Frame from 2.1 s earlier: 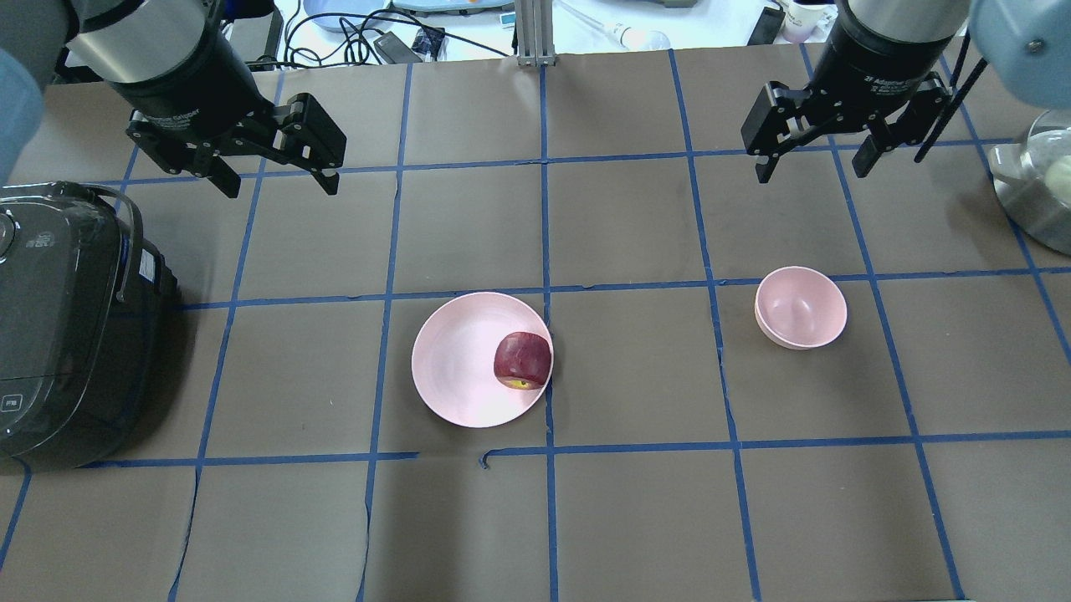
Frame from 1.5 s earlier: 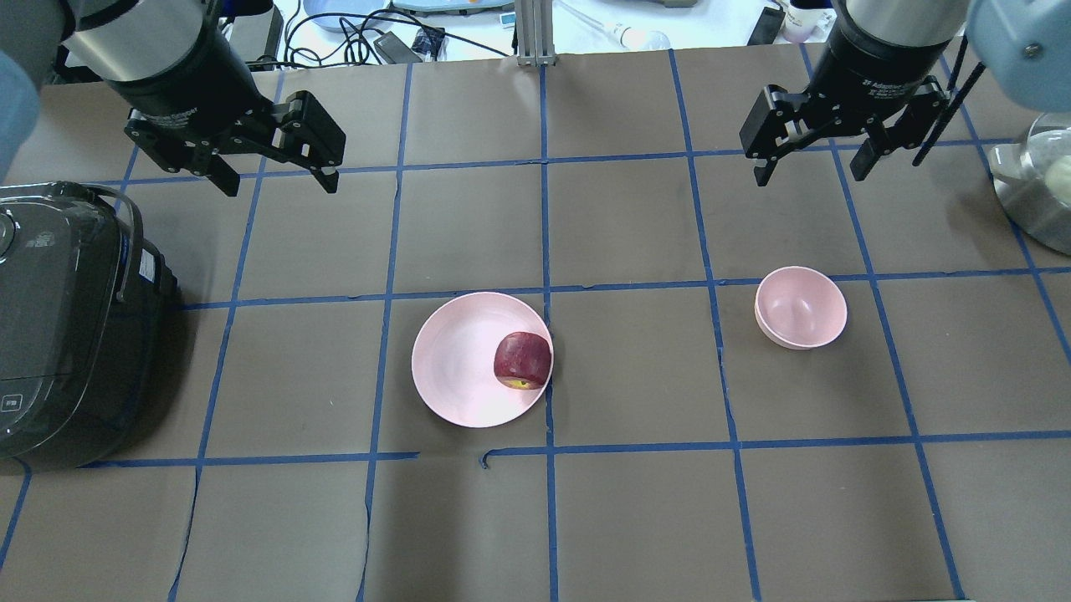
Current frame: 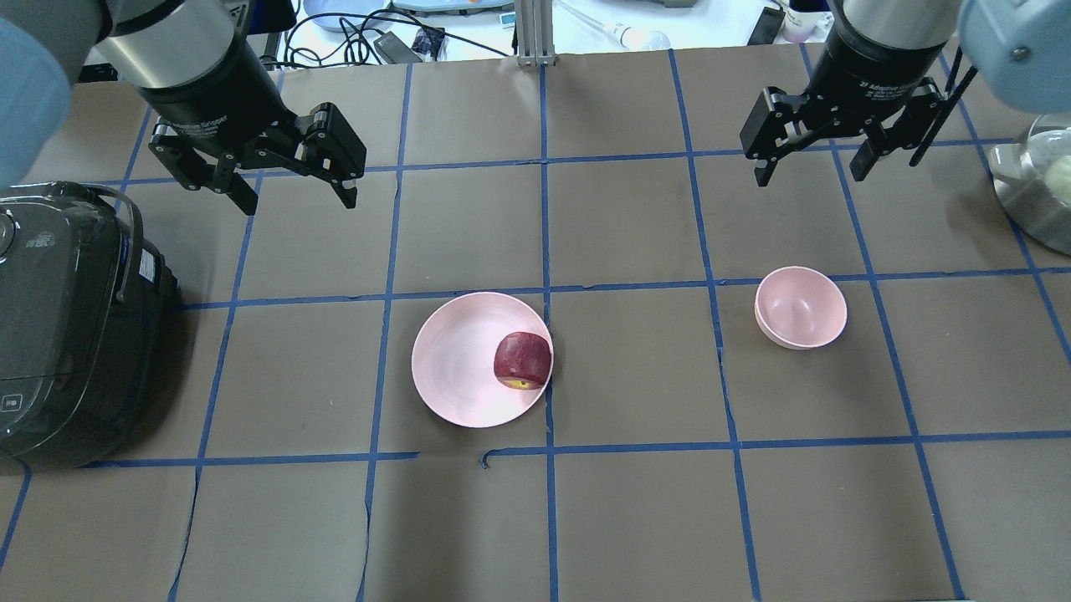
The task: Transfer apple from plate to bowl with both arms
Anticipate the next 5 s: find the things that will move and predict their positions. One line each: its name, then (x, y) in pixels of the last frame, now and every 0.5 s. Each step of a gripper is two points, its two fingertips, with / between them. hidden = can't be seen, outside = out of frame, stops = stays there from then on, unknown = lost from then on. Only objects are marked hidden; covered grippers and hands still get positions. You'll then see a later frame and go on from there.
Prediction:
red apple: (522, 360) (522, 360) (522, 360) (522, 360) (512, 335) (502, 309) (488, 284) (460, 260) (467, 256) (514, 273) (575, 298)
small pink bowl: (800, 308) (800, 308) (800, 308) (800, 308) (785, 297) (770, 285) (741, 280) (660, 302) (643, 324) stops
robot's left gripper: (261, 209)/(352, 202) (376, 234)/(458, 227) (482, 306)/(553, 305) (498, 353)/(562, 355) (495, 367)/(554, 370) (504, 337)/(557, 339) (462, 289)/(516, 287) (433, 266)/(490, 265) (440, 267)/(497, 264) (476, 281)/(532, 266) (557, 309)/(610, 284)
robot's right gripper: (764, 180)/(853, 175) (800, 183)/(882, 180) (820, 244)/(891, 241) (799, 281)/(860, 277) (799, 300)/(843, 298) (827, 299)/(830, 299) (770, 283)/(773, 283) (687, 306)/(689, 306) (678, 325)/(681, 325) (670, 301)/(706, 303) (734, 225)/(802, 228)

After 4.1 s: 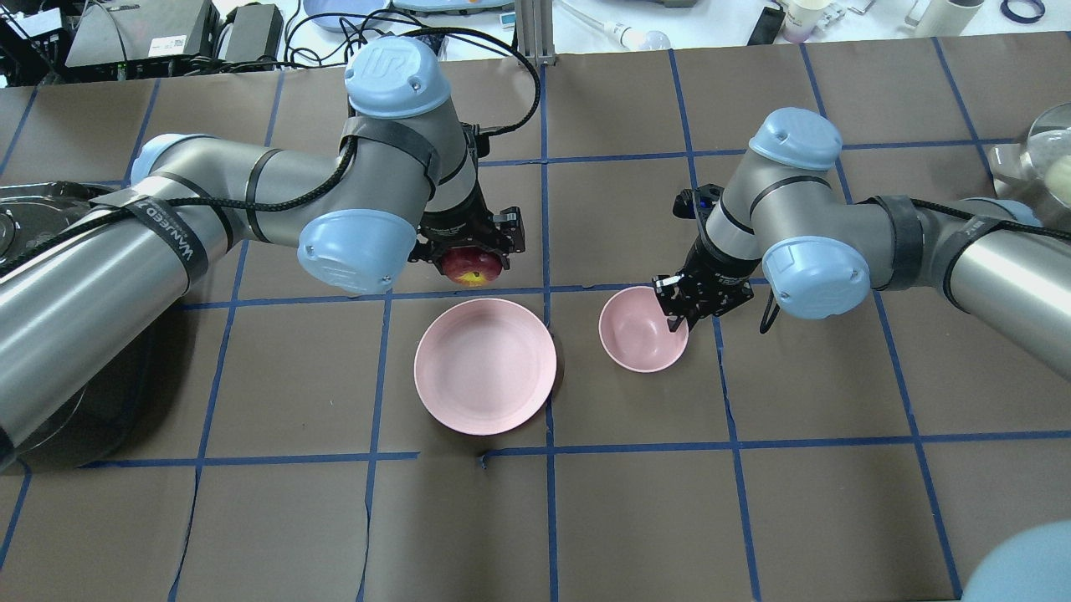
red apple: (470, 256) (531, 280) (592, 304) (637, 324) (634, 327) stops
robot's left gripper: (448, 269)/(504, 264) (493, 287)/(547, 269) (580, 317)/(632, 291) (615, 343)/(665, 320) (613, 349)/(668, 324) (600, 308)/(662, 284) (506, 241)/(579, 231) (422, 192)/(506, 195) (314, 192)/(405, 200) (276, 186)/(367, 186) (273, 188)/(364, 188)
robot's right gripper: (676, 326)/(683, 326) (681, 276)/(727, 278) (751, 218)/(822, 221) (780, 210)/(855, 211) (794, 205)/(870, 208) (801, 192)/(880, 195) (817, 162)/(902, 164) (773, 144)/(866, 146) (753, 163)/(845, 168) (753, 169)/(846, 172) (754, 174)/(846, 171)

